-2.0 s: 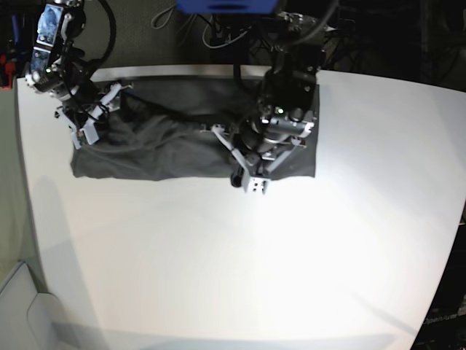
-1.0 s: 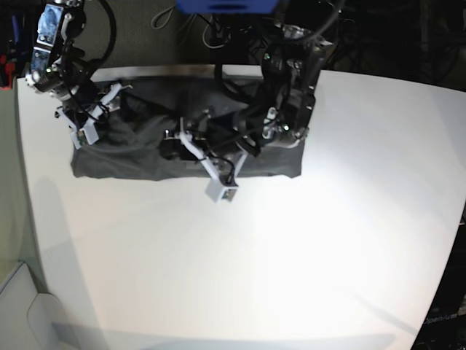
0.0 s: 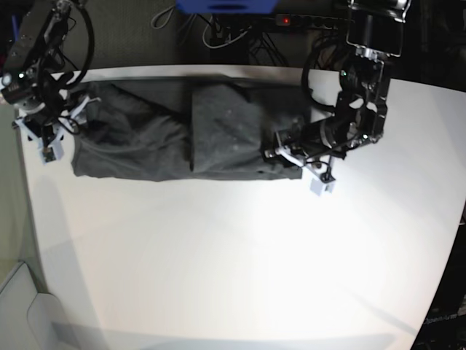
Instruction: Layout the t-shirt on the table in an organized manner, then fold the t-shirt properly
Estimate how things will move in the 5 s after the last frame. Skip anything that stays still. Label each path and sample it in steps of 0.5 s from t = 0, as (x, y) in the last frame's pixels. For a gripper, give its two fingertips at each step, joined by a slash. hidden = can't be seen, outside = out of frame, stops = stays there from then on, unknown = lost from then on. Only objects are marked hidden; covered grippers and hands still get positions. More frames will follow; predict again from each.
dark grey t-shirt: (190, 130) (191, 132) (191, 132) (191, 133) (193, 134) (194, 134) (193, 135) (192, 136) (197, 139) (224, 143) (242, 144)
robot's left gripper: (279, 157)/(266, 159) (282, 176)/(269, 179) (281, 175)/(269, 178) (281, 175)/(268, 178) (281, 175)/(268, 178) (285, 195)/(274, 200) (324, 162)/(319, 167) (315, 145)/(315, 145) (297, 153)/(297, 153) stops
robot's right gripper: (90, 131)/(67, 137) (81, 129)/(60, 131) (95, 132)/(71, 134) (102, 133)/(80, 133) (109, 137)/(93, 137) (111, 138)/(108, 138) (110, 140)/(106, 139) (99, 149)/(96, 149) (103, 156)/(100, 157) (205, 169)/(201, 172) (252, 166)/(249, 169)

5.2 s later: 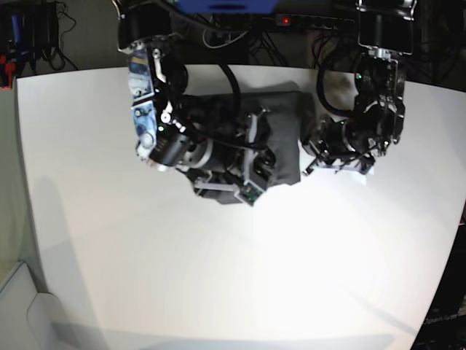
dark grey t-shirt: (244, 144) (256, 138) (259, 135) (260, 134) stops
robot's left gripper: (308, 152)/(308, 152) (321, 148)/(321, 148) (342, 147)/(342, 147) (367, 143)/(367, 143) (372, 128)/(372, 128) (370, 128)/(370, 128) (364, 128)/(364, 129) (367, 123)/(366, 123) (367, 124)/(367, 124) (369, 126)/(369, 126) (387, 130)/(387, 130)
robot's right gripper: (269, 163)/(266, 166) (288, 142)/(285, 146) (310, 119)/(301, 137) (295, 158)/(277, 186) (224, 156)/(201, 179) (241, 143)/(221, 165) (286, 141)/(281, 147) (283, 159)/(279, 166) (263, 160)/(258, 166) (321, 122)/(318, 129) (312, 75)/(310, 82)

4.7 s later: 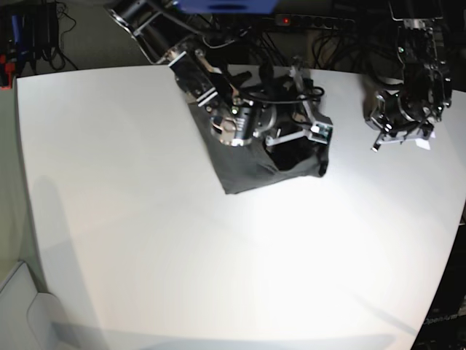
dark grey t-shirt: (261, 133) (262, 132) (266, 131) (272, 130) (276, 130) (275, 133) (275, 133) (275, 134) (269, 138) (248, 147) (222, 153)
robot's left gripper: (372, 127)/(372, 127) (397, 132)/(397, 132) (403, 130)/(402, 130) (402, 129)/(402, 130) (400, 127)/(400, 127) (372, 125)/(370, 128) (332, 115)/(310, 137) (337, 117)/(315, 139) (311, 145)/(287, 156) (281, 182)/(276, 181) (200, 193)/(199, 188)
robot's right gripper: (316, 98)/(314, 105) (321, 84)/(318, 92) (264, 183)/(259, 189) (305, 146)/(302, 151) (317, 179)/(314, 184) (267, 195)/(262, 199) (236, 178)/(232, 182) (229, 173)/(224, 178) (191, 183)/(186, 187) (119, 188)/(113, 190) (79, 166)/(74, 166)

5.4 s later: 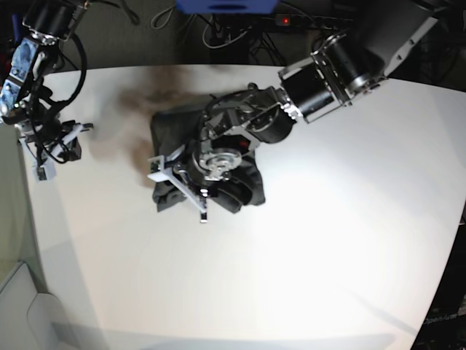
dark grey t-shirt: (206, 157) (209, 162) (210, 168) (210, 168) (210, 168) (209, 168) (209, 169) (202, 172) (194, 176) stops
robot's left gripper: (194, 193)/(193, 188) (199, 224)/(199, 189) (254, 292)/(234, 258) (412, 189)/(379, 172) (425, 159)/(392, 141) (425, 154)/(392, 136) (425, 154)/(392, 136) (423, 154)/(390, 136) (420, 154)/(386, 137) (337, 177)/(301, 157) (283, 164)/(250, 144)
robot's right gripper: (81, 159)/(76, 159) (80, 162)/(75, 163) (96, 175)/(90, 176) (135, 232)/(129, 235) (191, 219)/(175, 229) (196, 220)/(183, 227) (184, 213)/(183, 213) (155, 228)/(154, 228) (141, 216)/(139, 216) (148, 206)/(146, 206) (146, 211)/(145, 212)

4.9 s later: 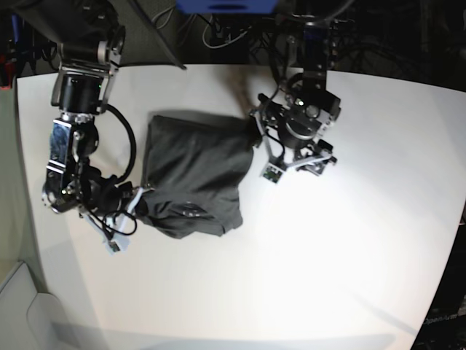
dark grey t-shirt: (196, 176) (196, 176) (183, 178) (178, 179) (178, 179) (178, 179) (167, 175) (162, 173) stops
robot's left gripper: (297, 165)/(263, 145) (253, 145)/(252, 145) (229, 147)/(229, 147) (228, 147)/(228, 147) (237, 142)/(237, 142) (256, 178)/(256, 178) (216, 168)/(216, 168) (203, 140)/(203, 140) (282, 136)/(282, 136) (344, 69)/(344, 69) (343, 34)/(343, 34)
robot's right gripper: (146, 212)/(145, 212) (146, 215)/(145, 216) (129, 225)/(127, 225) (128, 222)/(127, 223) (119, 223)/(96, 228) (102, 160)/(101, 161) (107, 148)/(106, 148) (107, 144)/(106, 145) (78, 140)/(77, 140) (23, 76)/(22, 76) (37, 138)/(36, 139)

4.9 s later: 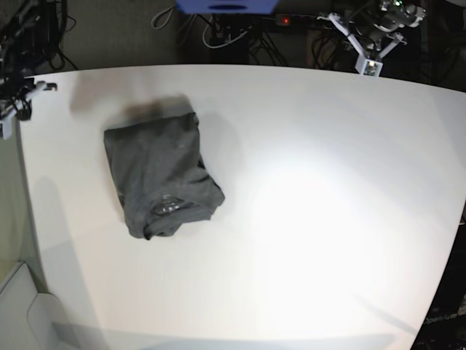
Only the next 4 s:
dark grey t-shirt: (160, 172) (160, 172) (172, 173) (180, 173) stops
robot's left gripper: (343, 45)/(343, 45) (350, 9)/(350, 9) outside (353, 1)/(353, 1) (314, 3)/(314, 3) (294, 8)/(294, 8) (301, 10)/(301, 10) (311, 19)/(311, 19) (324, 27)/(324, 27)
robot's right gripper: (30, 116)/(29, 116) (68, 153)/(67, 153) (129, 146)/(128, 146) (104, 139)/(102, 139) (55, 75)/(53, 75) (95, 18)/(94, 18) (125, 9)/(124, 9) (123, 25)/(122, 25) (128, 25)/(127, 25)

